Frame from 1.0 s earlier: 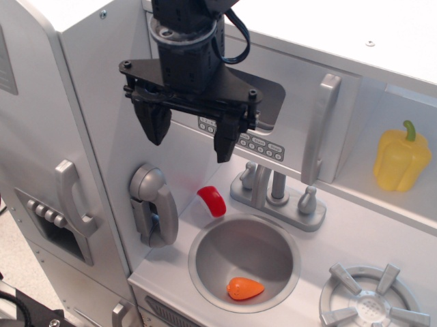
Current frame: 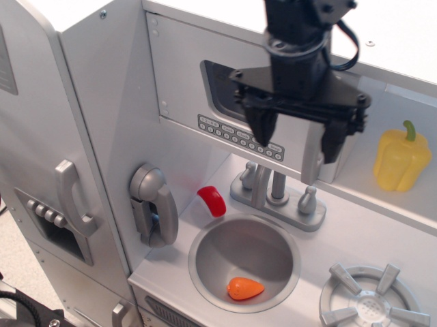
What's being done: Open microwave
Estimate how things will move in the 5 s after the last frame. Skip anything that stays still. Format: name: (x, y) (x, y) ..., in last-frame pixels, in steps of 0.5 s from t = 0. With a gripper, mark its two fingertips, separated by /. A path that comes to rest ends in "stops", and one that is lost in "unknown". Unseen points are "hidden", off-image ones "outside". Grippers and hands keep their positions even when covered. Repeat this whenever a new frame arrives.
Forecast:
white microwave door: (249, 97) (249, 97) (249, 97) (243, 106) (234, 120) (234, 120) (234, 120) (232, 121) (226, 125) (175, 141) (92, 141)
black robot gripper: (264, 146)/(329, 163) (292, 134)/(343, 146) (305, 133)/(333, 138) (279, 156)/(309, 164) (237, 190)/(274, 205) (266, 206)/(339, 231) (385, 206)/(436, 230) (345, 164)/(419, 185) (266, 101)/(331, 114) (201, 125)/(261, 143) (101, 134)/(154, 154)

